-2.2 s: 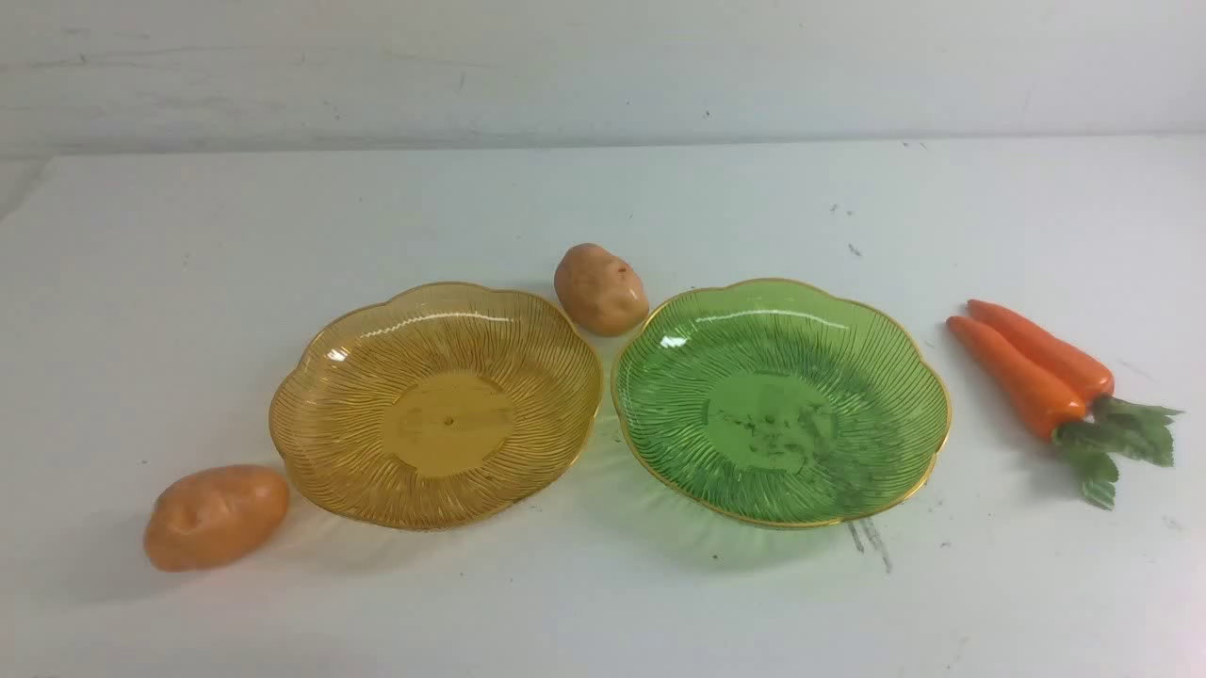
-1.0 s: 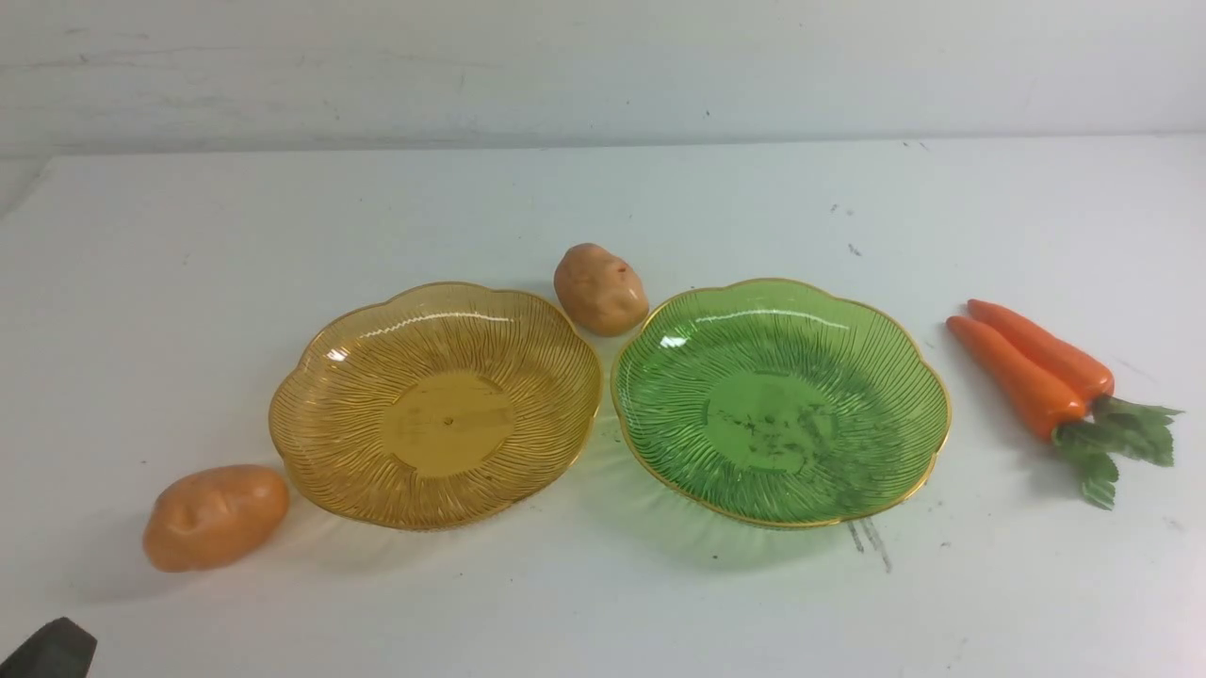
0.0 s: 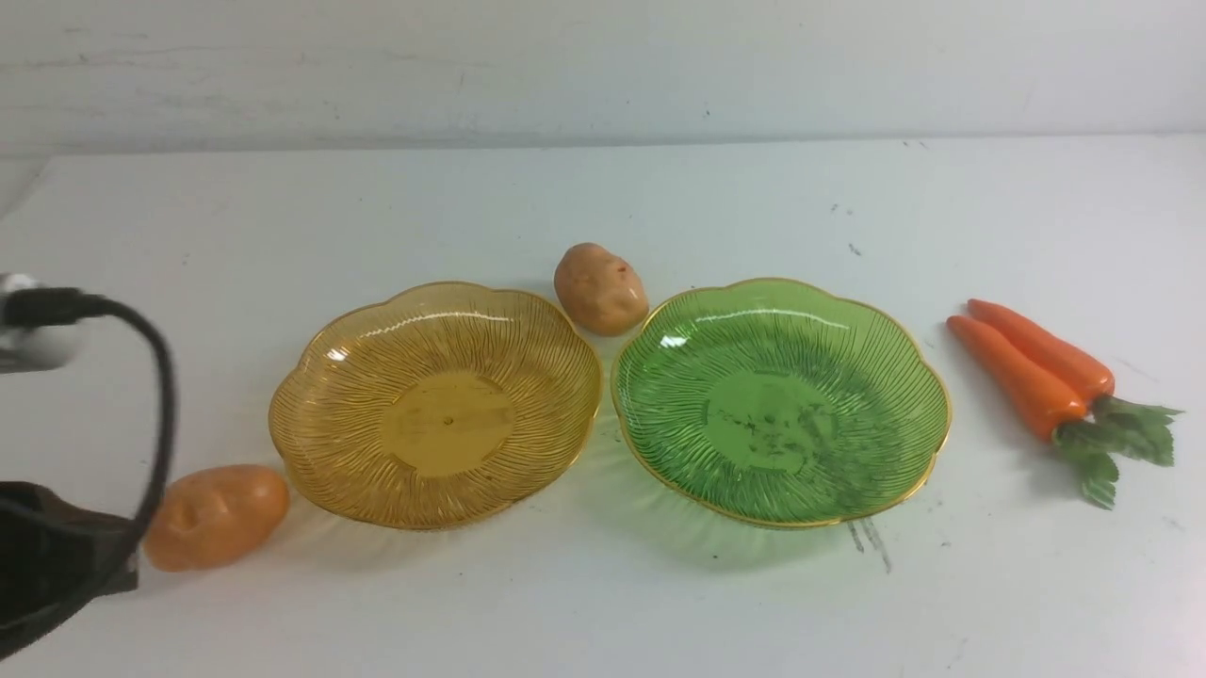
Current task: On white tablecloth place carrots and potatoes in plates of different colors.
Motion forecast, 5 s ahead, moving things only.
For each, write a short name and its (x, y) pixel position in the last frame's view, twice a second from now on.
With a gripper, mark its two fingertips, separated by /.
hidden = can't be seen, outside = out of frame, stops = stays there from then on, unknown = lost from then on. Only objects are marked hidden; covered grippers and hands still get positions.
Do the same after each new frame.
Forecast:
smooth orange-brown potato: (215, 518) (215, 518) (215, 518) (215, 518) (194, 516) (247, 457) (380, 394) (384, 407) (381, 411) (373, 431) (399, 426)
left gripper: (138, 582)/(132, 525) (171, 475)/(108, 463) (225, 492)/(171, 470) (245, 519)/(197, 481) (231, 527)/(178, 481) (283, 460)/(219, 418) (419, 392)/(345, 357) (452, 293)/(380, 271) (500, 182)/(434, 175) (607, 235)/(533, 239) (624, 277)/(546, 283)
right gripper: outside (1193, 650)/(1200, 635) (1173, 659)/(1185, 642) (1168, 662)/(1182, 646) (1165, 664)/(1178, 648) (1157, 662)/(1169, 644) (1155, 654)/(1165, 635) (1155, 648)/(1165, 627) (1155, 643)/(1164, 620) stops

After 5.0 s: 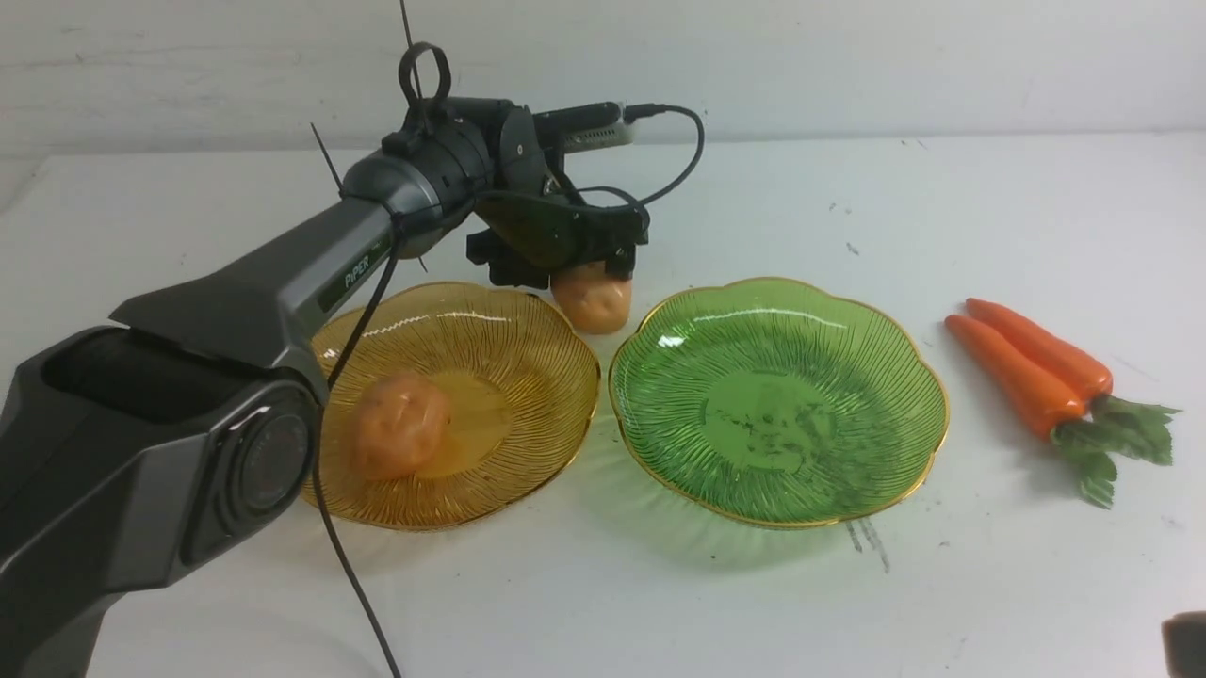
bumpy tan potato: (590, 288) (531, 197) (481, 164) (476, 339) (502, 401) (499, 412) stops
orange carrot with green leaves: (1038, 401) (1038, 401) (1038, 401) (1038, 401) (1038, 401) (1038, 401) (1038, 401) (1037, 400) (1006, 364) (910, 277) (855, 341)
left gripper: (624, 277)/(546, 283) (565, 197)/(490, 182) (516, 174)/(442, 142) (514, 341)/(433, 314) (520, 347)/(441, 331) (412, 258)/(384, 251) (273, 293)/(241, 285) (217, 391)/(187, 386) stops
right gripper: (1163, 638)/(1170, 616) (1164, 627)/(1167, 597) (1161, 618)/(1161, 582) (1149, 610)/(1149, 572) (1159, 537)/(1157, 499) (1158, 394)/(1169, 374) (1062, 383)/(1112, 376) (1012, 405)/(1075, 381) (978, 380)/(1042, 357) (903, 282)/(973, 265) (972, 309)/(1031, 297)

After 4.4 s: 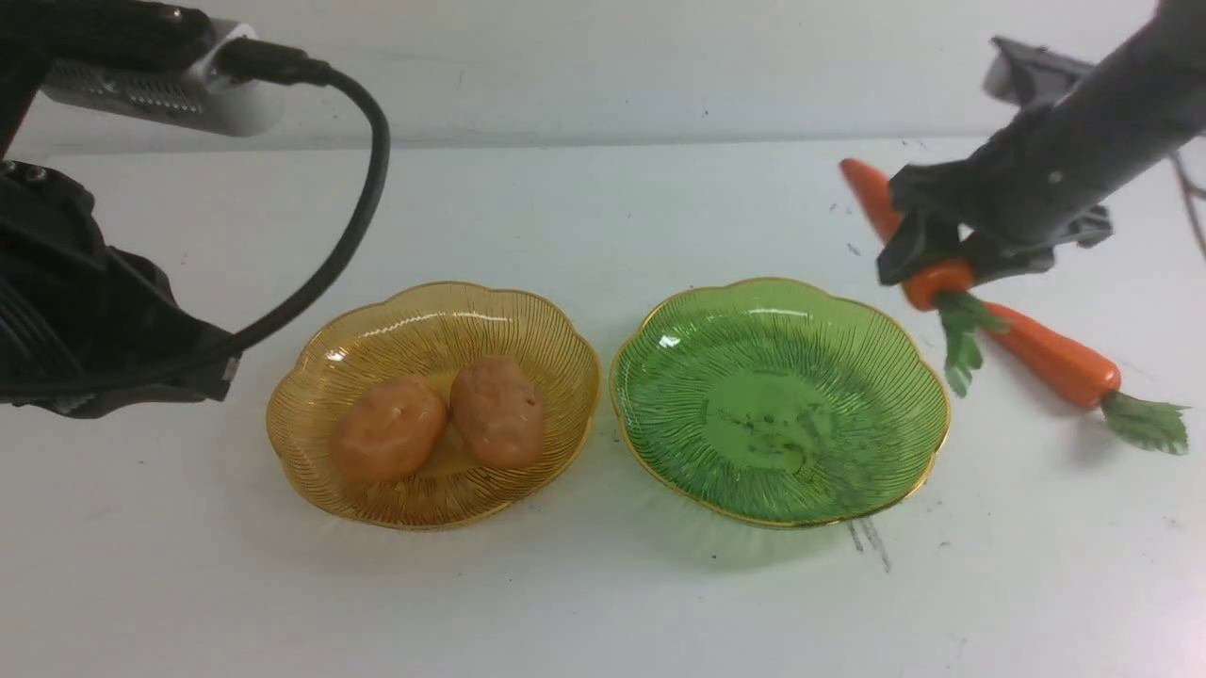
orange carrot with green leaves: (922, 264) (866, 328) (811, 393) (778, 431) stops
orange carrot with green leaves: (1076, 373) (1076, 373) (1076, 373) (1074, 374) (1042, 314) (965, 251) (886, 324) (806, 397) stops
left gripper: (219, 397)/(192, 390) (219, 397)/(192, 390) (219, 397)/(192, 390) (219, 397)/(192, 390) (219, 397)/(192, 390) (217, 398)/(190, 390) (212, 400)/(186, 392) (207, 401)/(181, 394) (136, 461)/(112, 449) (79, 508)/(57, 493) outside
right gripper: (889, 277)/(961, 258) (958, 304)/(1020, 291) (1027, 330)/(1078, 323) (1053, 363)/(1113, 355) (1000, 320)/(1079, 308) (953, 218)/(1031, 211) outside outside outside outside outside

